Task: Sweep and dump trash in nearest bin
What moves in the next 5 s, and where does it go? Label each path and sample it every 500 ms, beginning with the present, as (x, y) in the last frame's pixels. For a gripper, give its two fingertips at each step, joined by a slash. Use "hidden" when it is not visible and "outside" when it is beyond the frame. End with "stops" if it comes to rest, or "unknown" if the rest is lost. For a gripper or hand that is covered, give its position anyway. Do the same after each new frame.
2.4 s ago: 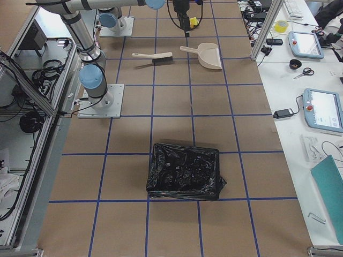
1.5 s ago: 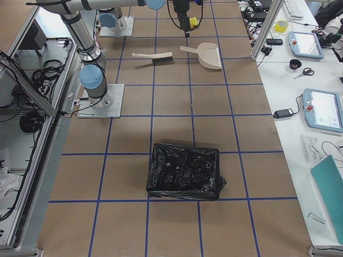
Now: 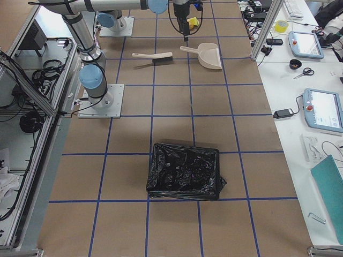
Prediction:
beige hand brush with black bristles: (156, 57) (156, 57) (156, 57) (156, 57) (156, 57) (156, 57) (156, 57) (156, 57) (158, 55) (164, 48) (172, 41)
beige dustpan: (207, 55) (207, 55) (207, 55) (207, 55) (207, 55) (207, 55) (207, 56) (210, 50) (216, 30) (210, 15) (204, 2)
robot's left gripper: (187, 3)/(187, 10) (190, 14)/(191, 21) (193, 26)/(193, 33) (192, 37)/(192, 45) (189, 44)/(188, 52) (186, 47)/(186, 54) (183, 50)/(183, 53) (186, 46)/(186, 49) (194, 22)/(193, 24) outside outside
robot's right gripper: (182, 33)/(186, 41) (170, 36)/(173, 44) (158, 36)/(161, 44) (151, 41)/(155, 48) (148, 47)/(151, 54) (147, 51)/(150, 58) (144, 53)/(147, 59) (143, 55)/(145, 60) (144, 56)/(145, 59) (149, 48)/(150, 51) (159, 41)/(160, 43)

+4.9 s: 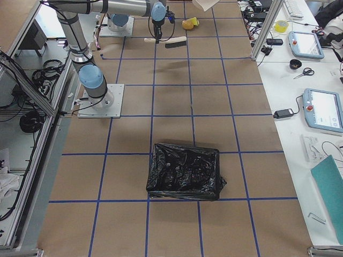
beige hand brush with black bristles: (169, 42) (182, 39) (195, 36) (200, 34) (199, 33) (197, 32) (195, 29) (192, 27) (192, 25) (191, 23) (191, 21)
beige dustpan: (205, 2) (200, 2) (192, 5) (188, 8) (188, 10) stops
robot's right gripper: (156, 41)/(157, 44) (169, 39)/(169, 41) (182, 35)/(183, 37) (189, 35)/(190, 37) (187, 32)/(188, 34) (186, 28)/(187, 31) (183, 28)/(183, 30) (180, 26)/(181, 28) (180, 20)/(181, 23) (180, 19)/(181, 22) (179, 16)/(179, 18)

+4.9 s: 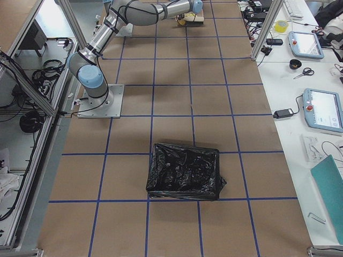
beige hand brush with black bristles: (191, 21) (189, 19) (187, 17) (186, 16) (183, 19) (180, 22) (178, 21) (177, 21) (178, 19) (180, 16) (182, 14)
robot's right gripper: (179, 17)/(179, 20) (177, 5)/(177, 8) (177, 4)/(177, 7) (172, 9)/(172, 11) (168, 11)/(167, 14) (167, 14)/(166, 16) (169, 14)/(167, 16) (165, 15)/(164, 17) (167, 12)/(165, 14) (168, 9)/(167, 11) (170, 12)/(169, 14)

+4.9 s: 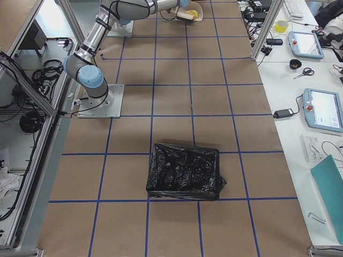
beige hand brush with black bristles: (182, 14) (183, 13) (183, 11) (184, 11) (187, 16) (191, 21) (190, 28) (182, 40) (175, 45) (171, 49) (170, 52)
beige dustpan: (189, 11) (189, 11) (189, 11) (189, 11) (189, 11) (189, 11) (191, 8) (193, 3) (192, 1) hidden hidden
yellow sponge: (192, 14) (193, 14) (193, 13) (193, 13) (193, 12) (194, 12) (194, 9) (196, 2) hidden hidden hidden
orange-yellow potato-like lump: hidden hidden hidden (190, 15) (190, 15) (191, 15) (191, 12) (192, 5) hidden hidden hidden
robot's right gripper: (170, 11)/(169, 14) (170, 13)/(170, 16) (170, 14)/(170, 17) (169, 9)/(169, 12) (173, 11)/(173, 13) (180, 14)/(180, 16) (177, 28)/(177, 30) (169, 37)/(169, 39) (162, 43)/(162, 46) (159, 48)/(159, 51) (157, 52)/(157, 54)

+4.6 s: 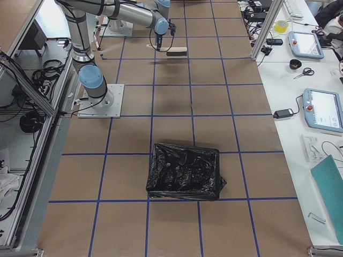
robot's left gripper: outside outside outside outside outside outside outside outside outside outside (194, 16)/(193, 19)
robot's right gripper: (158, 49)/(158, 51) (157, 52)/(157, 54) (157, 52)/(157, 54) (157, 52)/(157, 54) (158, 52)/(158, 55) (159, 51)/(159, 55) (162, 44)/(163, 52) (166, 35)/(168, 44) (177, 30)/(180, 39) (187, 28)/(190, 38) (193, 34)/(197, 44)

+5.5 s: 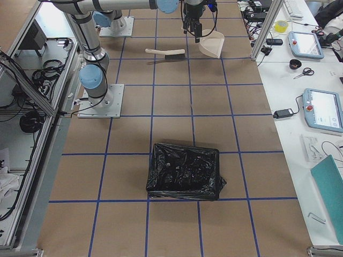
beige dustpan: (210, 42) (207, 50) (205, 54) (205, 56) stops
robot's left gripper: (186, 32)/(185, 35) (183, 41)/(182, 43) (183, 46)/(182, 49) (182, 47)/(182, 50) (182, 48)/(181, 51) (181, 50)/(180, 53) (183, 42)/(182, 49) (192, 18)/(193, 24) outside outside outside

